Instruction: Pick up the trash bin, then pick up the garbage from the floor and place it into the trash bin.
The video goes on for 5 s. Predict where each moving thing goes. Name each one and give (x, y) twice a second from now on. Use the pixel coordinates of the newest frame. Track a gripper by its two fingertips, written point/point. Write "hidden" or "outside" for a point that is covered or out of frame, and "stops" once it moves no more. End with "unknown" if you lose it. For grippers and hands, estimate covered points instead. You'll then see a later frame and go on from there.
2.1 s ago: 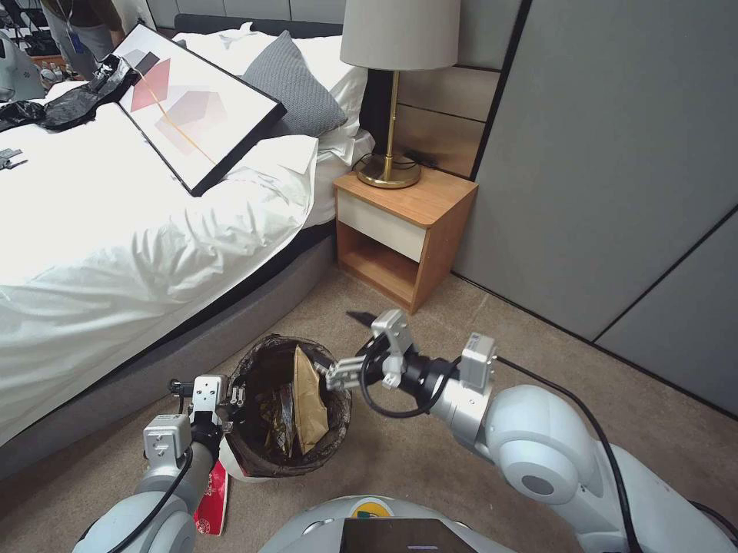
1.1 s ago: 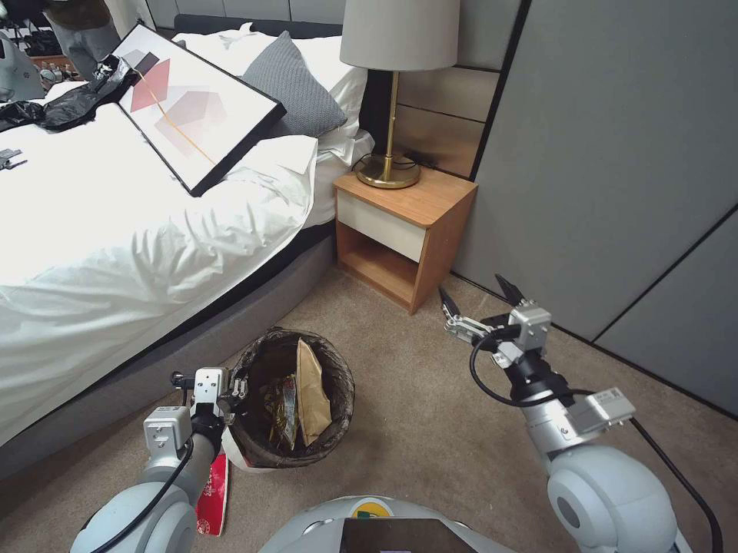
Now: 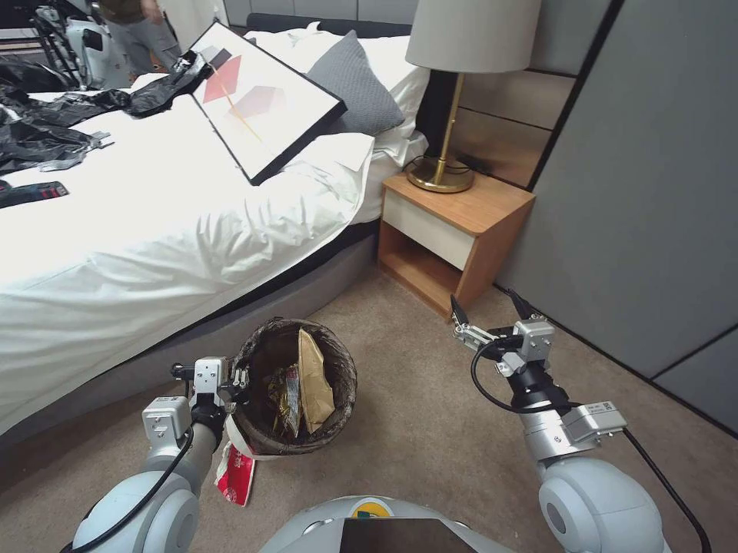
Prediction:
trash bin with black liner: (292, 389) (291, 392) (289, 394) (288, 395) (287, 396) (286, 396) (284, 403) stops
crumpled white tissue: hidden hidden (377, 380) (389, 382) (400, 383) (412, 385) stops
red paper package: (235, 470) (256, 454) (277, 439) hidden hidden hidden hidden hidden hidden hidden hidden
robot's left gripper: (247, 353)/(250, 353) (244, 355)/(248, 355) (244, 357)/(248, 357) (242, 360)/(246, 360) (240, 358)/(244, 358) (239, 361)/(243, 361) (238, 367)/(242, 367) stops
robot's right gripper: (508, 292)/(454, 298) (506, 295)/(453, 300) (504, 298)/(452, 303) (505, 302)/(453, 307) (496, 316)/(452, 316) (462, 330)/(427, 332) (441, 355)/(409, 359) (430, 369)/(398, 374) (428, 373)/(397, 379) (428, 378)/(397, 384) (425, 379)/(398, 384)

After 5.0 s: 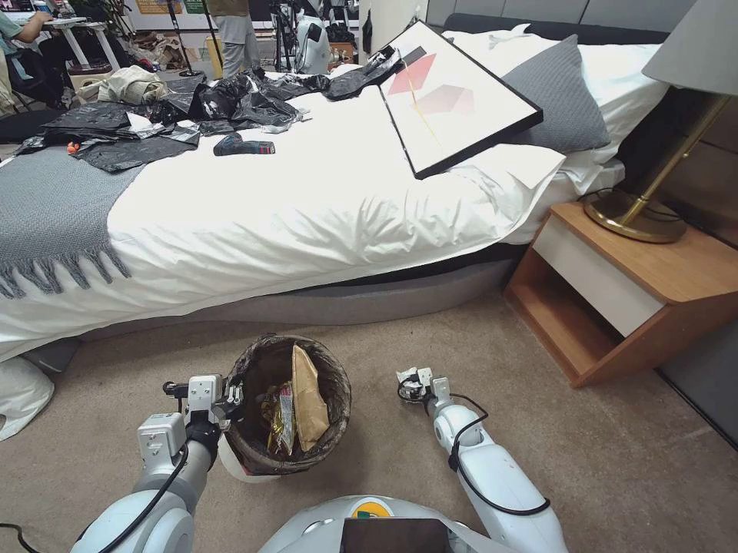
crumpled white tissue: (412, 385) (413, 381) (429, 349) (445, 317) (404, 287) (349, 302) (307, 340) (300, 364) (302, 384) (304, 402) (307, 419)
robot's right gripper: (425, 379)/(398, 384) (416, 381)/(407, 383) (418, 372)/(418, 372) (443, 314)/(443, 314) (403, 283)/(403, 283) (346, 307)/(346, 307) (305, 352)/(305, 352) (294, 374)/(292, 377) (307, 367)/(286, 397) (317, 362)/(284, 410) (323, 342)/(288, 387)

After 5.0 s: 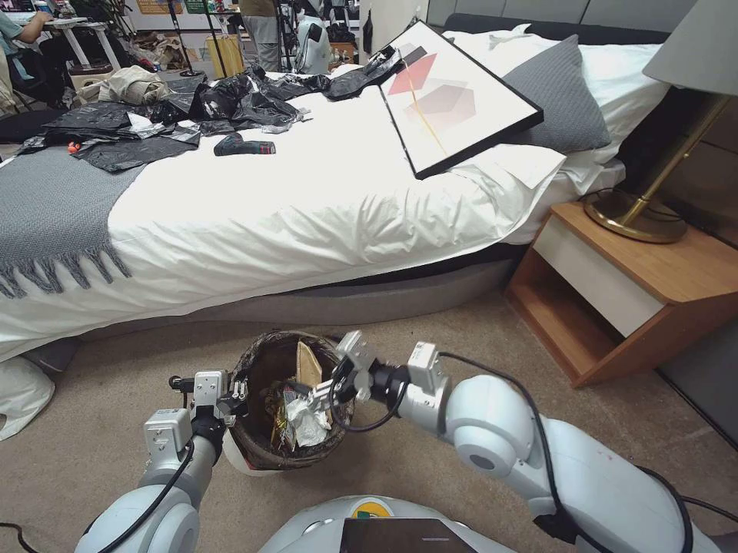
red paper package: hidden hidden hidden hidden hidden (346, 401) (370, 399) (389, 402) (408, 405) (420, 407) (420, 407)
robot's right gripper: (323, 342)/(288, 387) (378, 278)/(338, 307) (456, 271)/(409, 289) (513, 298)/(458, 303) (514, 302)/(459, 306) (515, 305)/(461, 308) (517, 307)/(463, 310) (513, 311)/(460, 314) (505, 315)/(455, 317) (466, 323)/(425, 324) (440, 349)/(406, 349)

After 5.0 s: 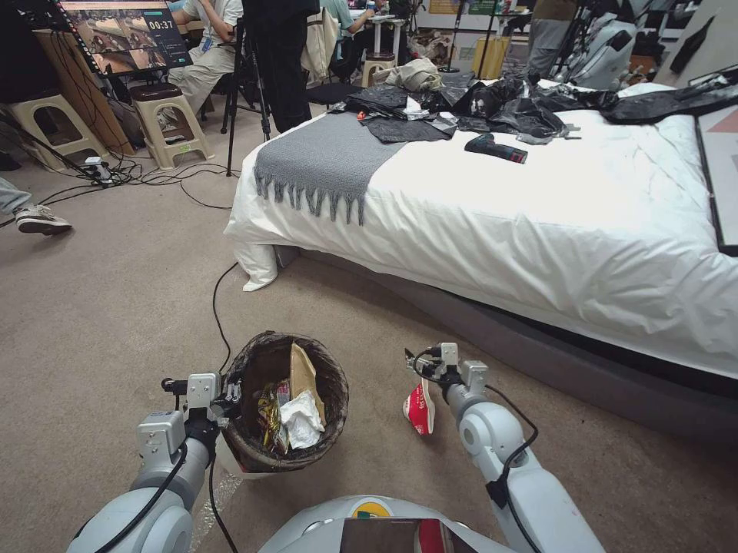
red paper package: (420, 407) (420, 407) (420, 407) (420, 407) (421, 407) (421, 406) (427, 386) (447, 339) (411, 325) (362, 320) (326, 346)
robot's right gripper: (440, 349)/(406, 349) (429, 367)/(395, 368) (435, 379)/(402, 379) (435, 390)/(402, 389) (436, 395)/(408, 394) (426, 391)/(417, 391) (426, 376)/(426, 376) (449, 314)/(449, 314) (412, 268)/(412, 268) (341, 289)/(340, 289) (291, 325)/(291, 326)

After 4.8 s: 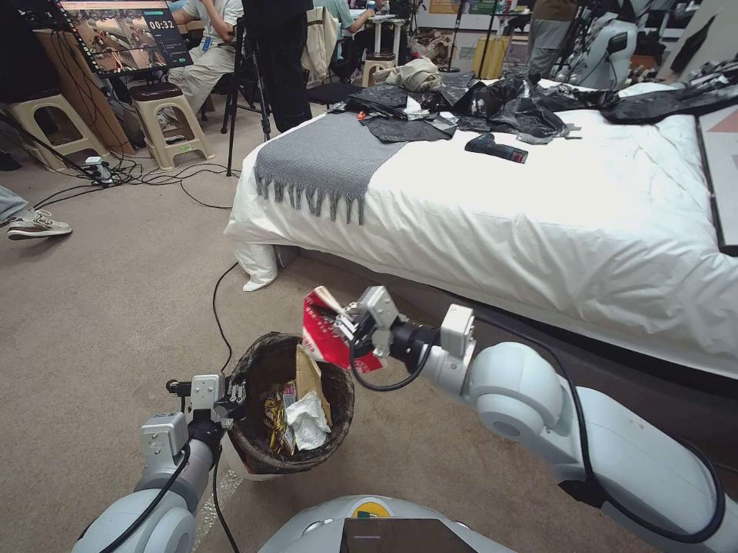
red paper package: (337, 331) (310, 370) (292, 406) (281, 423) (274, 426) stops
robot's right gripper: (315, 309)/(315, 309) (277, 360)/(277, 360) (279, 361)/(263, 384) (292, 349)/(258, 400) (293, 348)/(258, 401) (403, 264)/(359, 286) (482, 279)/(429, 290) (512, 293)/(455, 299) (510, 298)/(454, 304) (506, 301)/(452, 308) (506, 304)/(452, 310)

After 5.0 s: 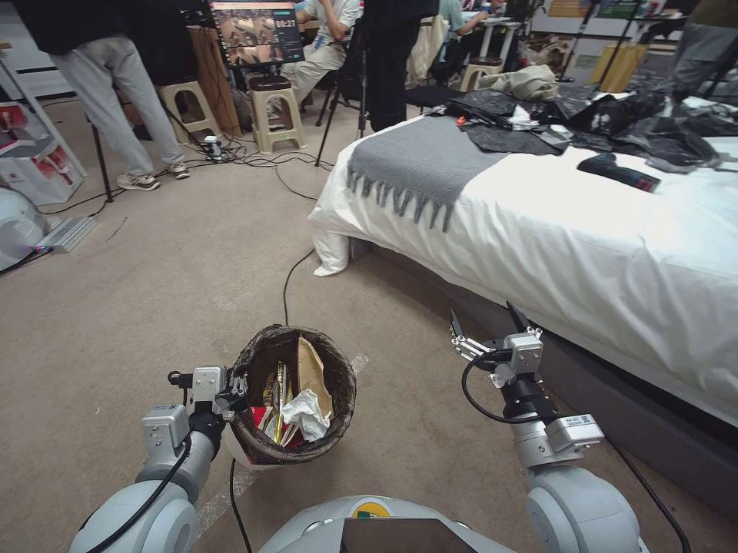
trash bin with black liner: (291, 396) (291, 396) (292, 396) (292, 395) (292, 394) (292, 393) (292, 393) (283, 395) (283, 387) (285, 363) (283, 354)
crumpled white tissue: (306, 415) (306, 414) (307, 414) (307, 412) (308, 411) (308, 411) (308, 411) (300, 410) (304, 397) (310, 369) (307, 357)
red paper package: (272, 424) (273, 424) (273, 424) (274, 423) (274, 422) (274, 422) (274, 422) (267, 422) (271, 411) (277, 385) (277, 374)
robot's left gripper: (245, 361)/(249, 361) (245, 361)/(249, 361) (246, 361)/(250, 361) (246, 361)/(250, 360) (246, 360)/(250, 359) (246, 359)/(250, 359) (246, 359)/(250, 358) (242, 360)/(246, 359) (236, 356)/(239, 355) (237, 336)/(240, 335) (234, 326)/(238, 324)
robot's right gripper: (506, 304)/(452, 310) (505, 305)/(451, 311) (502, 306)/(449, 312) (502, 305)/(449, 311) (502, 304)/(449, 310) (503, 304)/(450, 309) (504, 304)/(451, 309) (505, 304)/(452, 309) (504, 305)/(452, 310) (491, 303)/(440, 309) (492, 304)/(441, 310)

